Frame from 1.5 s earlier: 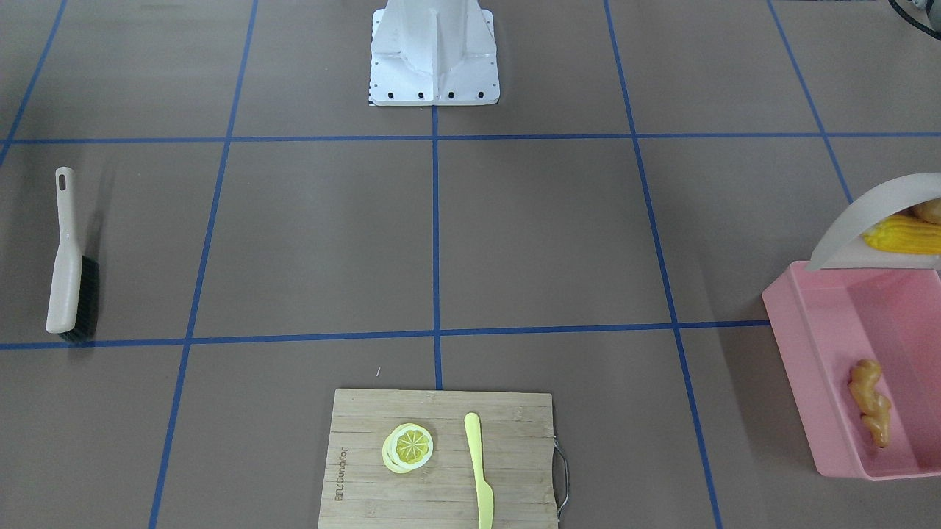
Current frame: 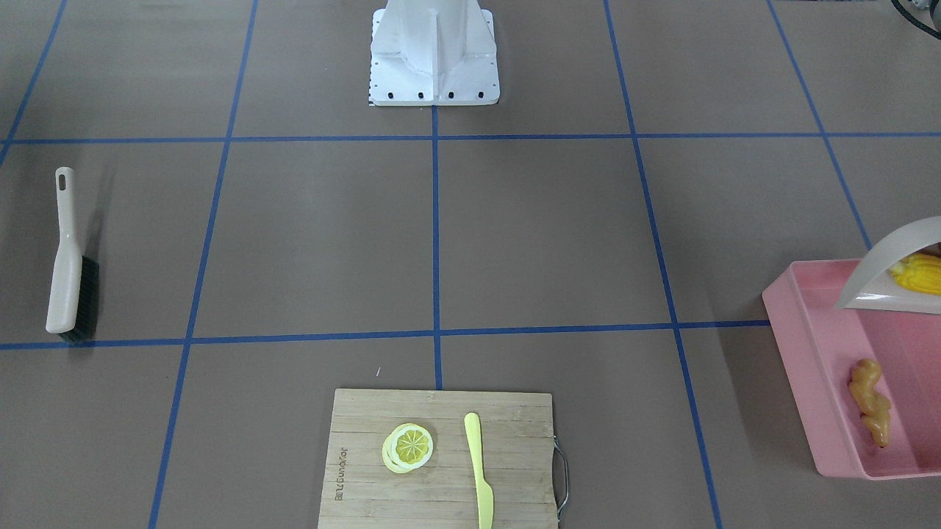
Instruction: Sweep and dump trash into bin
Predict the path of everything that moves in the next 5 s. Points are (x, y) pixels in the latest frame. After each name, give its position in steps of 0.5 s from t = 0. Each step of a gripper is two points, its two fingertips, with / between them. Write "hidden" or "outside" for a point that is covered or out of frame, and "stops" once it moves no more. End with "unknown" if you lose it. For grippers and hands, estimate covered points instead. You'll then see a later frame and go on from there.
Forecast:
white dustpan: (912, 266) (893, 276) (874, 286) (867, 291) (893, 281) (920, 270) (894, 286) (850, 309) (786, 323) (707, 313) (635, 282)
yellow corn cob: (926, 275) (899, 289) (872, 304) (853, 324) (859, 362) (866, 401) (868, 410) stops
brown potato: (937, 250) (916, 264) (896, 279) (879, 297) (874, 330) (869, 362) hidden hidden hidden (868, 370) (868, 370)
tan ginger root: (870, 401) (876, 401) (881, 401) (886, 408) (890, 434) (893, 461) stops
pink plastic bin: (870, 369) (869, 369) (868, 370) (869, 372) (873, 380) (878, 388) stops
robot's left gripper: outside outside outside (915, 216)/(896, 213) outside outside outside outside (829, 227)/(810, 208) (750, 221)/(729, 207) (689, 191)/(670, 180)

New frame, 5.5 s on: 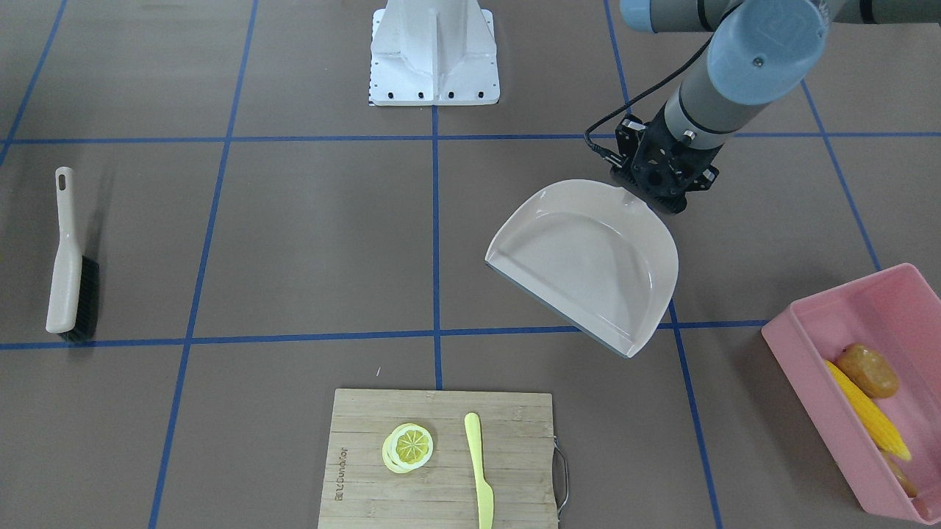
white dustpan: (590, 259) (547, 228) (521, 209) (527, 211) (533, 212) stops
robot's left gripper: (638, 184)/(622, 172) (606, 197)/(595, 182) (587, 199)/(581, 185) (595, 210)/(593, 196) (599, 218)/(597, 203) (611, 227)/(603, 183) (658, 239)/(635, 192) (826, 241)/(767, 208) outside/(935, 182) outside outside

